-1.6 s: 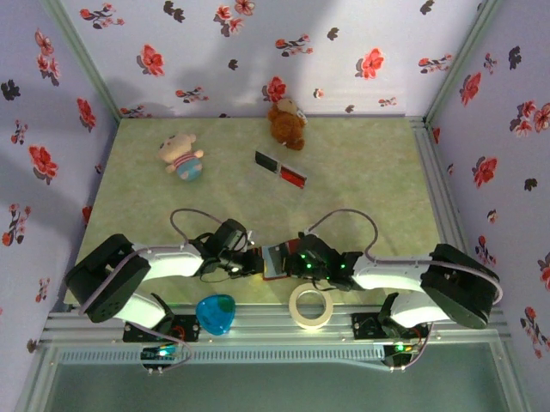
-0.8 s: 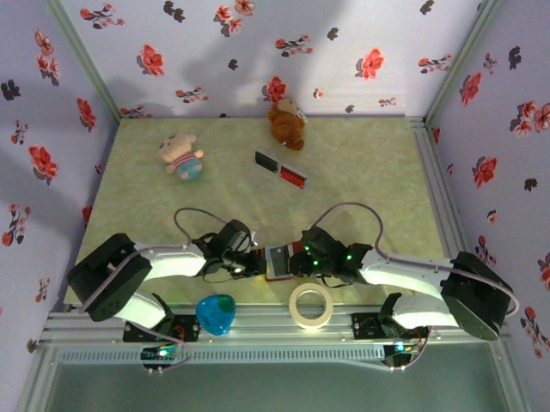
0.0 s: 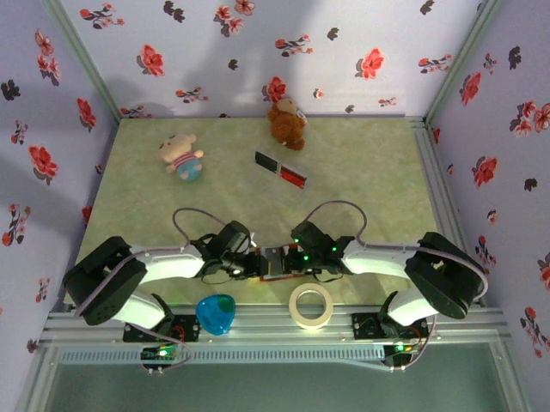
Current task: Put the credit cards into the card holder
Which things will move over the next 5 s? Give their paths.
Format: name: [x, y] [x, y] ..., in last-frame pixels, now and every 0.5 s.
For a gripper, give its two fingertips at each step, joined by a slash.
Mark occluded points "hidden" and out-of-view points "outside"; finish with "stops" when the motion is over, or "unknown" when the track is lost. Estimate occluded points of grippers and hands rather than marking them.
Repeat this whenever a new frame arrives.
red card holder: [285, 261] [283, 261] [281, 262] [279, 262] [278, 262] [277, 262] [278, 262] [278, 264] [277, 263] [272, 262] [270, 261]
black credit card: [275, 261] [273, 261] [271, 262] [269, 262] [266, 262] [264, 262] [265, 262] [266, 263] [265, 262] [261, 261] [260, 260]
robot's left gripper: [262, 273]/[269, 272] [259, 274]/[268, 272] [244, 272]/[254, 270] [248, 273]/[250, 273] [249, 273]/[251, 273] [249, 273]/[250, 272] [247, 273]/[253, 271] [246, 270]/[253, 268] [252, 265]/[259, 263] stops
robot's right gripper: [286, 266]/[287, 266] [284, 266]/[286, 266] [279, 261]/[285, 261] [279, 266]/[283, 267] [273, 267]/[275, 267] [270, 267]/[273, 267] [272, 266]/[277, 266] [277, 269]/[283, 268] [275, 268]/[276, 268] [270, 267]/[271, 267] [268, 266]/[268, 266]

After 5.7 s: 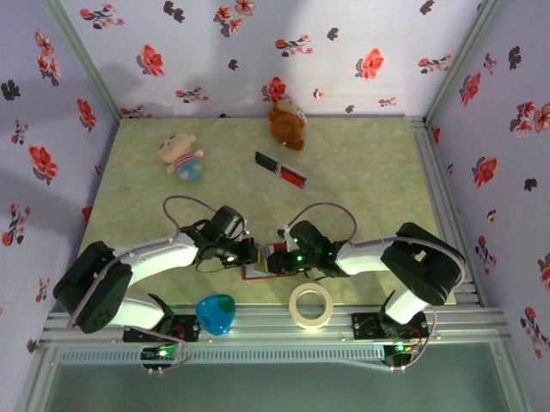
red card holder: [268, 261] [263, 261] [258, 262] stops
red credit card: [292, 178] [292, 178] [292, 178] [292, 178] [290, 180] [289, 181] [286, 186] [284, 190] [287, 188] [290, 185] [294, 181]
robot's left gripper: [258, 260]/[258, 259] [253, 260]/[253, 260] [258, 258]/[269, 257] [264, 262]/[275, 260] [240, 241]/[252, 238] [220, 264]/[232, 259] stops
robot's right gripper: [267, 266]/[272, 265] [287, 259]/[294, 258] [282, 261]/[288, 261] [295, 251]/[304, 252] [306, 189]/[323, 190] [305, 160]/[318, 162] [296, 184]/[304, 186] [281, 176]/[301, 173] [289, 196]/[308, 186] [297, 187]/[313, 179] [301, 184]/[311, 178]

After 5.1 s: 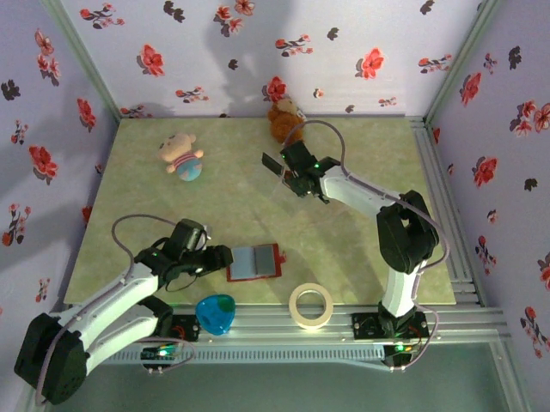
red credit card: [295, 180] [296, 180] [296, 180] [292, 179] [278, 184] [268, 188] [264, 192] [255, 210] [245, 249] [245, 265] [247, 264]
robot's left gripper: [218, 264]/[231, 258] [219, 263]/[232, 258] [219, 263]/[232, 257] [225, 243]/[237, 238] [243, 222]/[250, 218] [250, 203]/[254, 200] [254, 199]/[256, 196] [252, 198]/[252, 198] [244, 248]/[244, 248] [244, 263]/[244, 263] [248, 256]/[248, 256]
robot's right gripper: [302, 183]/[312, 178] [303, 180]/[311, 176] [302, 180]/[305, 178] [298, 177]/[298, 177] [288, 188]/[288, 188] [276, 201]/[276, 201] [269, 204]/[269, 204] [264, 213]/[270, 216] [285, 229]/[304, 231] [277, 252]/[292, 251] [277, 258]/[289, 257]

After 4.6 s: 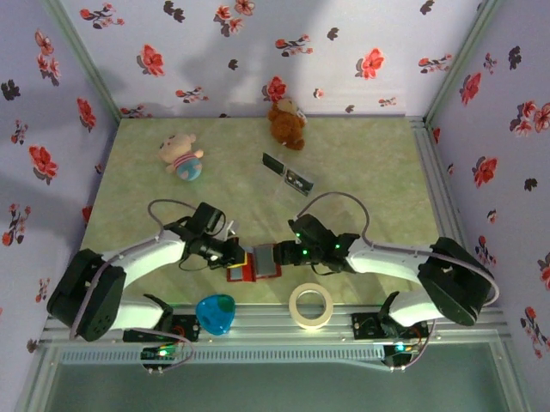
robot's right gripper: [277, 254]/[291, 253] [277, 257]/[289, 257] [275, 256]/[285, 255] [277, 256]/[282, 256] [276, 256]/[281, 256] [275, 255]/[279, 255] stops

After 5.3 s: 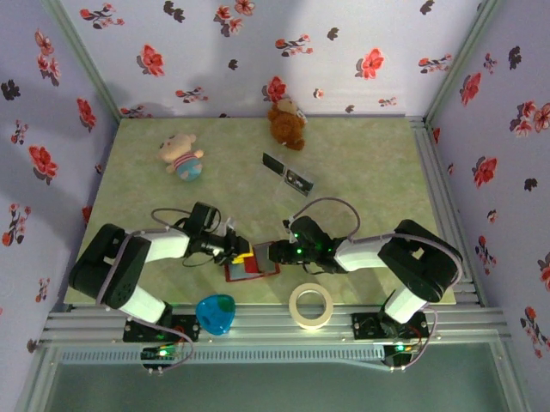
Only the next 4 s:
red card holder: [252, 262] [246, 260] [244, 260] [244, 260] [243, 259] [241, 260] [241, 259] stops
black credit card: [265, 258] [258, 258] hidden hidden hidden hidden hidden [248, 256] [248, 256]
red credit card: [250, 260] [243, 261] [242, 261] [242, 261] hidden hidden hidden [233, 258] [235, 259]
robot's left gripper: [250, 256]/[253, 253] [242, 256]/[247, 252] [240, 256]/[247, 250] [240, 255]/[247, 249] [240, 254]/[248, 247] [236, 256]/[246, 249] [235, 257]/[244, 251] [230, 255]/[242, 246] [221, 253]/[234, 243]
robot's right gripper: [269, 253]/[275, 254] [269, 255]/[276, 255] [258, 273]/[271, 255] [245, 281]/[247, 257] [246, 269]/[248, 255] [247, 268]/[248, 257] [244, 277]/[248, 257] [244, 273]/[249, 249] [238, 248]/[253, 233]

